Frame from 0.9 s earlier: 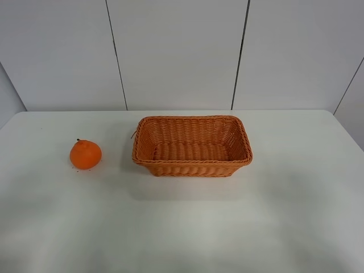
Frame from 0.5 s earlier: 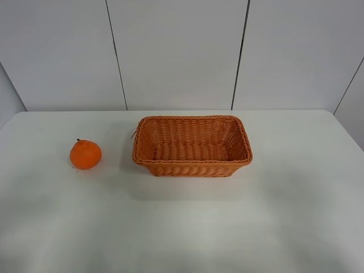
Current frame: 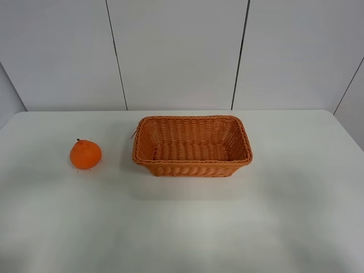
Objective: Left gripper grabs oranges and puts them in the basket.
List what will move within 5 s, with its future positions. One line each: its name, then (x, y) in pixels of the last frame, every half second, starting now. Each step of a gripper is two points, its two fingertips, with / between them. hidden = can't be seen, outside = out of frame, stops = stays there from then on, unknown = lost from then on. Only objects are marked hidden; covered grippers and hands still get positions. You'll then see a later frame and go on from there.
orange with stem: (85, 155) (85, 155) (85, 155) (85, 155) (86, 155) (86, 155) (80, 140) (89, 122) (126, 128) (162, 134) (184, 140)
left black gripper: outside (1, 128)/(19, 126) (31, 126)/(57, 123) (55, 134)/(84, 131) (68, 152)/(96, 150) (74, 157)/(94, 156) (71, 139)/(80, 141) (78, 120)/(89, 123) (115, 125)/(125, 129) (151, 131)/(160, 135) (170, 135)/(184, 141)

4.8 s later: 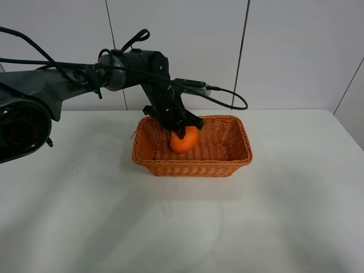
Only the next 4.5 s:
left black gripper: (173, 134)/(182, 139) (165, 137)/(187, 145) (153, 118)/(181, 127) (112, 110)/(140, 114) (71, 102)/(100, 102) (45, 137)/(68, 136) (20, 173)/(36, 170) (0, 201)/(11, 198) outside outside

